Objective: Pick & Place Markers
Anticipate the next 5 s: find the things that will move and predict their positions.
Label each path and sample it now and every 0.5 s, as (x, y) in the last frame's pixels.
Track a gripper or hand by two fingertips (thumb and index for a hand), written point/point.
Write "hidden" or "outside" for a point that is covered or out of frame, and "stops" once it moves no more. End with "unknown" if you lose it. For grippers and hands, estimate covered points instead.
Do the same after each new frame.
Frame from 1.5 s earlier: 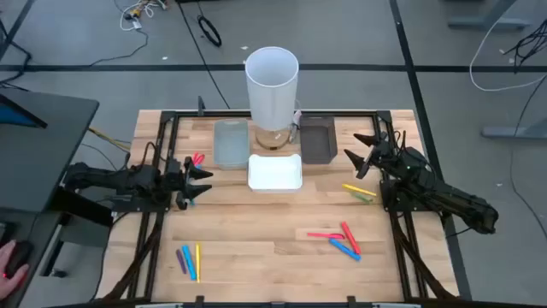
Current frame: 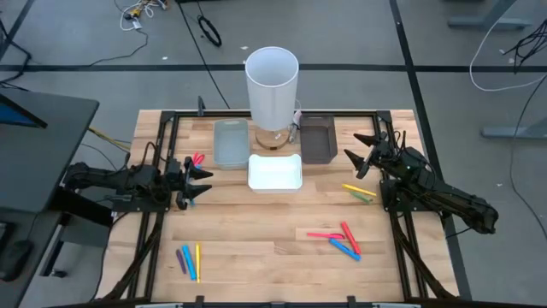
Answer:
robot's right gripper: (344, 149)/(353, 135) (344, 149)/(353, 135) (344, 149)/(353, 135) (345, 148)/(353, 135) (348, 143)/(355, 131) (353, 136)/(362, 124) (356, 137)/(363, 124) (370, 131)/(378, 117) (375, 136)/(382, 123) (372, 150)/(378, 137) (363, 161)/(371, 154)

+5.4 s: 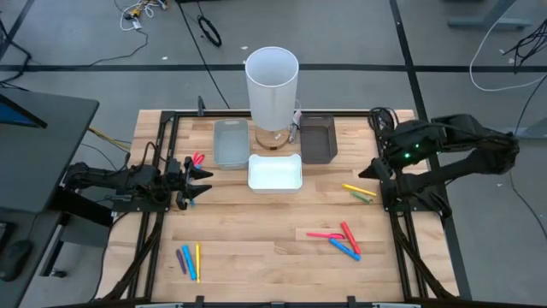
robot's right gripper: (359, 176)/(368, 169) (370, 191)/(380, 178) (369, 198)/(377, 180) (368, 202)/(375, 184) (360, 204)/(368, 186) (361, 207)/(368, 190) (358, 210)/(364, 194) (357, 212)/(364, 196) (357, 213)/(363, 198) (358, 210)/(362, 199) (358, 207)/(361, 203)

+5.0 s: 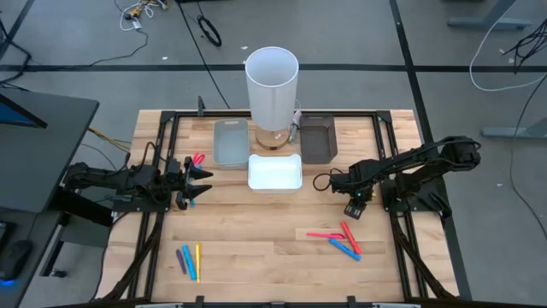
green marker: (362, 197) (361, 197) hidden hidden hidden (345, 188) (342, 187) (327, 183) (309, 176) (289, 169) hidden
robot's right gripper: (358, 207)/(361, 203) (358, 206)/(359, 205) (357, 205)/(358, 204) (354, 203)/(355, 203) (350, 198)/(350, 198) (348, 195)/(348, 194) (344, 195)/(345, 194) (330, 187)/(330, 187) (311, 180)/(311, 179) (296, 173)/(296, 173) (288, 170)/(288, 169)

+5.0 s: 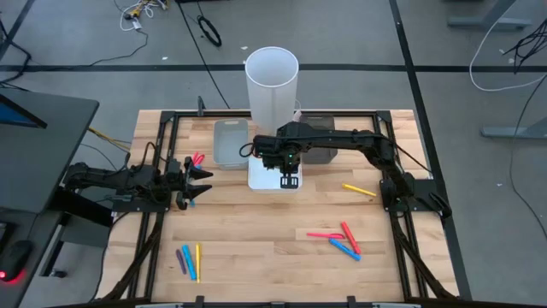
robot's right gripper: (288, 170)/(288, 169) (279, 173)/(279, 172) (278, 182)/(278, 182) (278, 184)/(278, 183) (278, 188)/(278, 181) (278, 188)/(279, 177) (278, 186)/(278, 174) (276, 179)/(277, 167) (284, 176)/(287, 164) (286, 183)/(290, 170) (295, 187)/(298, 174)

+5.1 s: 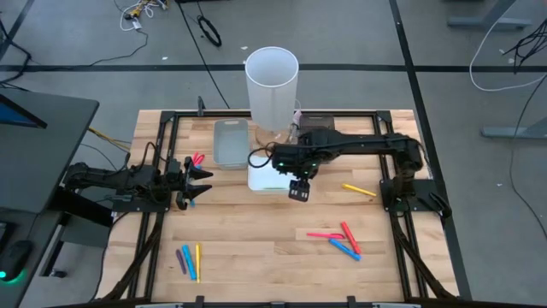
robot's right gripper: (297, 187)/(301, 174) (321, 187)/(325, 174) (344, 187)/(348, 174) (360, 187)/(365, 175) (367, 185)/(372, 173) (365, 189)/(369, 177) (356, 189)/(360, 178) (358, 194)/(361, 182) (360, 196)/(363, 185) (360, 197)/(362, 190) (361, 196)/(361, 196)

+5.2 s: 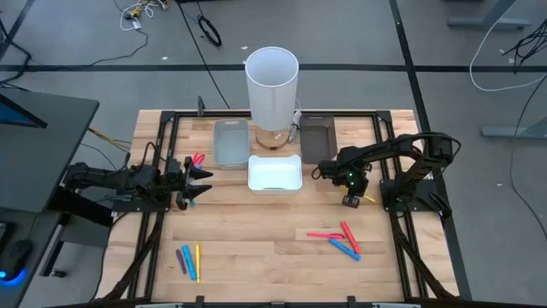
yellow marker: (358, 193) (355, 188) (358, 184) (349, 173) (339, 166) (323, 148) (314, 135) (314, 131) (314, 128) (313, 131) (312, 135)
hand on the right: outside outside outside outside outside outside outside outside (373, 306)/(389, 305) (367, 306)/(384, 305) (361, 306)/(378, 305)
robot's right gripper: (362, 196)/(362, 195) (356, 190)/(357, 189) (362, 188)/(362, 187) (353, 179)/(354, 179) (341, 171)/(342, 171) (318, 156)/(319, 156) (311, 128)/(312, 128) (313, 127)/(314, 127) (313, 134)/(314, 134) (311, 141)/(311, 141) (309, 143)/(311, 143)

